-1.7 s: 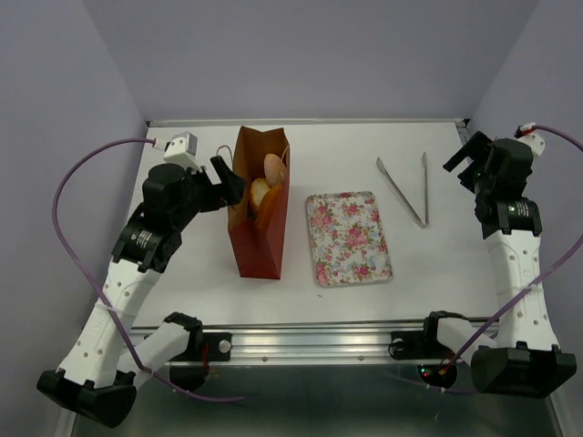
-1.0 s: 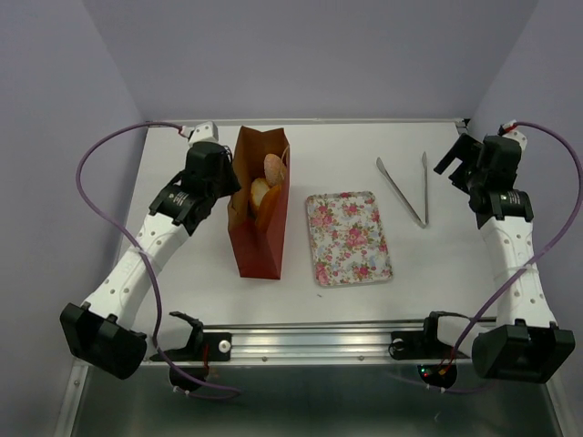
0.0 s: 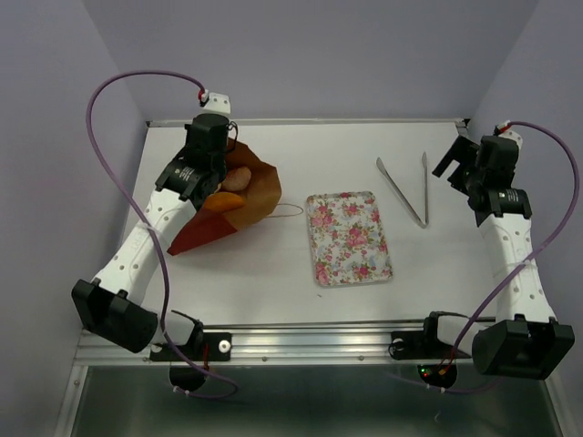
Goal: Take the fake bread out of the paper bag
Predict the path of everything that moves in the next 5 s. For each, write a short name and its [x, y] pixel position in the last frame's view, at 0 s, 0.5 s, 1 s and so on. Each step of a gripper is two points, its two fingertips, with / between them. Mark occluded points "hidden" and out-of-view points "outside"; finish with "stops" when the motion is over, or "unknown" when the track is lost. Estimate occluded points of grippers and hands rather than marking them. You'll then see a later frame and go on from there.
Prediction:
red paper bag: [224, 198] [206, 188] [206, 207] [209, 212] [211, 218] [211, 223] [213, 222] [221, 224] stops
metal tongs: [411, 189] [411, 189] [411, 189] [411, 189] [412, 185] [402, 173] [337, 172] [332, 202] [323, 219] [297, 219] [282, 217]
small oval bread: [236, 179] hidden hidden hidden hidden [238, 212] [239, 211] [245, 212] stops
long bread loaf: [219, 202] hidden hidden hidden hidden [223, 232] [224, 231] [229, 234] stops
robot's left gripper: [194, 145]/[194, 145] [220, 170]/[220, 170] [223, 179]/[223, 179] [226, 190]/[226, 190] [229, 200]/[229, 200] [226, 205]/[226, 205] [228, 205]/[228, 205] [227, 203]/[227, 203] [231, 204]/[231, 204] [234, 206]/[234, 206] [235, 208]/[235, 208]
robot's right gripper: [443, 166]/[472, 182] [428, 180]/[458, 193] [409, 207]/[436, 205] [405, 215]/[431, 211] [409, 201]/[422, 199] [405, 196]/[409, 196] [346, 192]/[349, 190] [342, 216]/[350, 212] [338, 228]/[343, 221] [307, 233]/[314, 222] [299, 231]/[307, 216]

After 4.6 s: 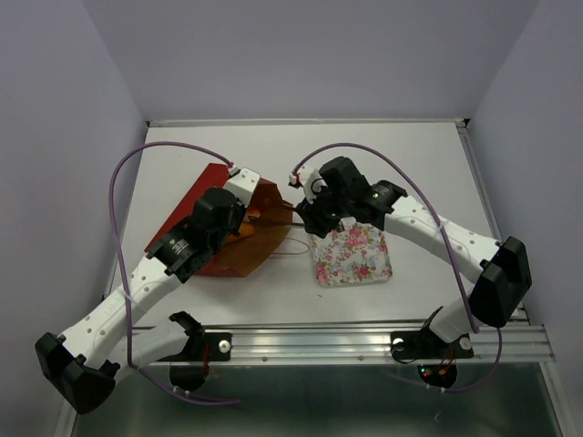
metal tongs: [291, 218] [280, 216] [277, 213] [291, 209] [321, 214] [365, 226] [367, 233] [364, 234] [343, 231] [293, 227] [278, 231]
small oval bread: [248, 214] [248, 214] [249, 211] [252, 199] [283, 191] [341, 194] [349, 208] [346, 213] [345, 216] hidden [344, 218]
robot's right gripper: [305, 231]/[313, 218] [298, 230]/[306, 217] [294, 228]/[298, 222] [299, 220]/[303, 214] [336, 230]/[343, 224] [372, 241]/[381, 238] [368, 246]/[377, 243] [361, 247]/[379, 242] [352, 240]/[364, 234] [304, 241]/[313, 234] [286, 241]/[297, 231]

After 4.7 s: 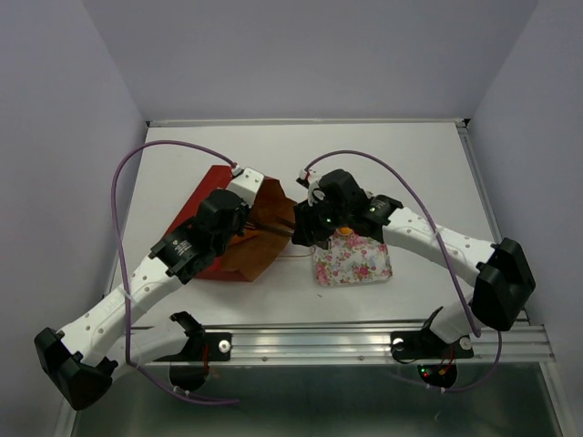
metal tongs: [281, 229] [277, 233] [272, 236] [274, 231] [299, 225] [338, 225] [387, 227] [410, 228] [398, 249] [392, 264] [389, 267]
long bread loaf: [233, 236] [234, 236] [235, 236] [233, 234] [252, 217] [286, 206] [342, 193] [381, 186] [378, 214] [364, 227] [361, 232]
robot's right gripper: [292, 241]/[302, 234] [288, 243]/[298, 231] [287, 251]/[296, 238] [287, 244]/[292, 237] [304, 228]/[311, 222] [348, 241]/[356, 236] [402, 237]/[414, 235] [405, 241]/[417, 241] [396, 262]/[407, 262] [384, 281]/[398, 282] [384, 278]/[397, 279]

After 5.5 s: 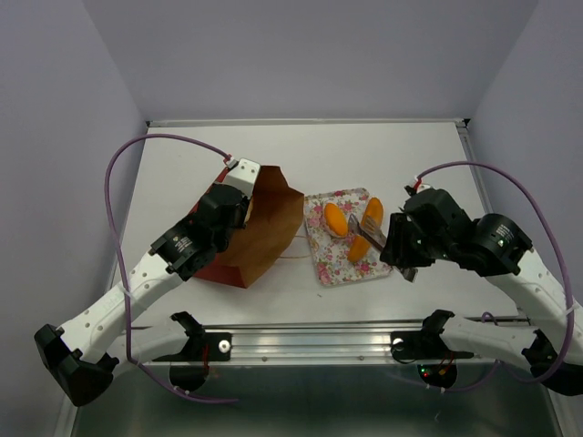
metal tongs: [383, 246] [335, 228] [291, 222] [274, 220] [269, 217] [293, 207] [314, 214] [323, 238] [296, 235] [277, 233] [268, 231]
thick bread slice: [240, 212] [240, 212] [240, 212] [242, 212] [243, 210] [256, 196] [254, 202] [234, 228] hidden hidden hidden
robot's right gripper: [383, 256]/[396, 256] [340, 242]/[351, 238] [293, 233]/[306, 228] [277, 229]/[293, 226] [271, 227]/[283, 226] [297, 214]/[308, 211] [351, 215]/[362, 213] [328, 249]/[336, 246] [297, 242]/[303, 240] [278, 244]/[291, 239] [267, 238]/[279, 234]

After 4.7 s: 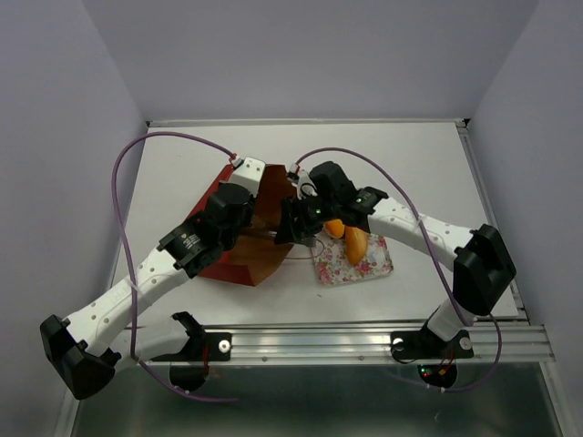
metal tongs: [271, 233] [265, 229] [273, 218] [305, 210] [360, 209] [374, 230] [363, 244] [358, 243] [366, 221] [330, 213] [299, 216]
small oval bread: [334, 222] [334, 222] [334, 222] [334, 221] [333, 221] [332, 219] [328, 213] [323, 210] [318, 208] [318, 208] hidden
thick bread slice: hidden hidden [241, 208] [263, 195] [325, 186] [344, 214] [332, 233] [326, 242] stops
robot's right gripper: [274, 242]/[288, 237] [267, 238]/[277, 235] [276, 229]/[285, 227] [310, 223]/[319, 220] [367, 218]/[379, 216] [376, 245]/[388, 244] [364, 261]/[375, 258] [360, 258]/[380, 252] [370, 235]/[384, 232] [346, 221]/[357, 215] [303, 223]/[312, 216]

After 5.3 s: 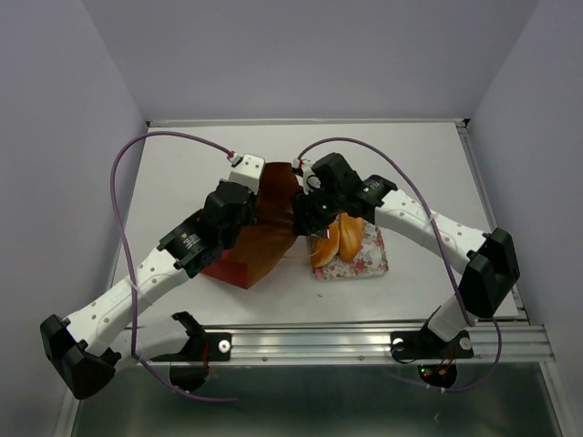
red paper bag: [250, 225] [251, 226] [247, 227] [241, 228] [240, 226] [239, 225] [236, 221] [234, 216] [245, 209] [259, 197] [261, 196]
metal tongs: [283, 221] [271, 215] [262, 217] [254, 224] [252, 223] [256, 218] [277, 210] [309, 203] [362, 215] [387, 251] [386, 265]
small round bread roll: hidden hidden hidden hidden hidden hidden hidden [275, 177] [335, 186] [373, 231] [373, 249]
robot's left gripper: [247, 193]/[247, 193] [249, 194]/[249, 194] [252, 195]/[252, 195] [252, 196]/[252, 196] [251, 195]/[251, 195] [250, 195]/[250, 195] [244, 191]/[244, 191] [239, 189]/[239, 189] [240, 182]/[240, 182] [235, 174]/[235, 174] [238, 175]/[238, 175]
robot's right gripper: [293, 232]/[304, 225] [282, 221]/[298, 215] [273, 225]/[289, 219] [265, 231]/[280, 224] [260, 231]/[277, 224] [263, 224]/[271, 221] [280, 208]/[288, 204] [318, 220]/[327, 216] [380, 231]/[391, 230] [391, 268]/[402, 269] [380, 276]/[402, 278]

